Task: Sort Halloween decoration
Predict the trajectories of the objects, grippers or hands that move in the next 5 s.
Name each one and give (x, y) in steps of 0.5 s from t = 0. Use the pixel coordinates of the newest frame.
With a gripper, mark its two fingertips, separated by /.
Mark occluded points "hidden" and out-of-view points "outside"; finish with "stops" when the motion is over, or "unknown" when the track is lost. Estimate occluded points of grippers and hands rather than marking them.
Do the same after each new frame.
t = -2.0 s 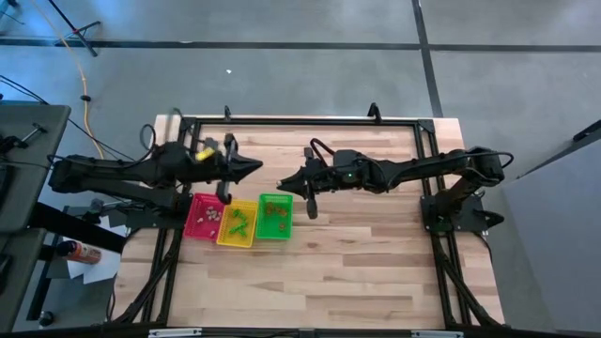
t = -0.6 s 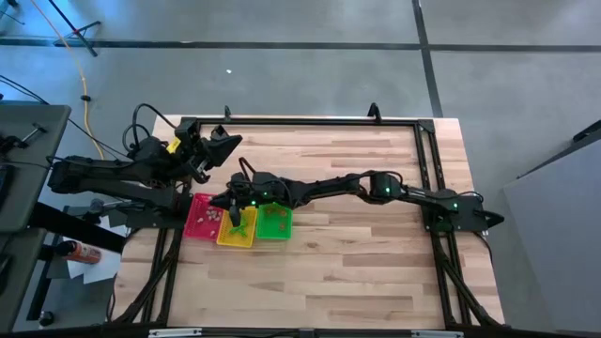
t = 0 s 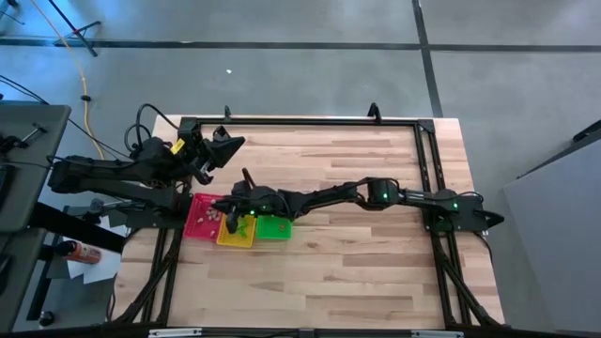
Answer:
robot's left gripper: (245, 139)/(245, 139) (247, 139)/(247, 139) (248, 140)/(248, 140) (249, 140)/(249, 140) (248, 140)/(248, 140) (247, 139)/(247, 139) (247, 140)/(247, 140) (247, 139)/(247, 139) (251, 154)/(251, 154) (261, 172)/(261, 172) (260, 172)/(260, 172)
robot's right gripper: (212, 203)/(212, 203) (217, 198)/(217, 197) (215, 205)/(216, 203) (214, 209)/(217, 202) (214, 199)/(217, 193) (224, 190)/(224, 190) (265, 196)/(265, 196) (304, 193)/(304, 193) (305, 193)/(305, 193) (324, 203)/(324, 203) (357, 197)/(357, 197)

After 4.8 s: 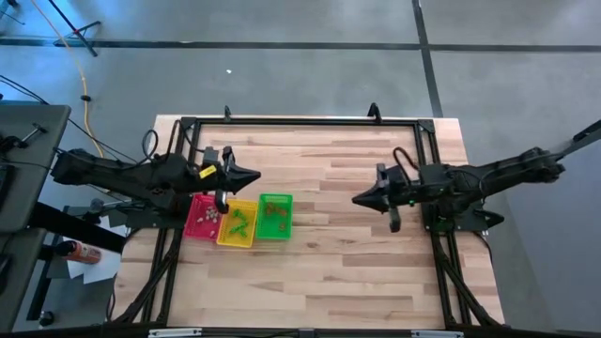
robot's left gripper: (260, 174)/(260, 174) (250, 170)/(250, 170) (228, 174)/(228, 174) (231, 182)/(231, 182) (236, 190)/(236, 190) (238, 198)/(238, 198) stops
robot's right gripper: (351, 201)/(351, 201) (354, 191)/(354, 191) (354, 188)/(354, 188) (354, 189)/(354, 189) (354, 193)/(354, 193) (358, 205)/(358, 205) (377, 204)/(377, 204) (371, 190)/(371, 190) (371, 202)/(371, 202) (369, 206)/(369, 206) (373, 204)/(373, 204)

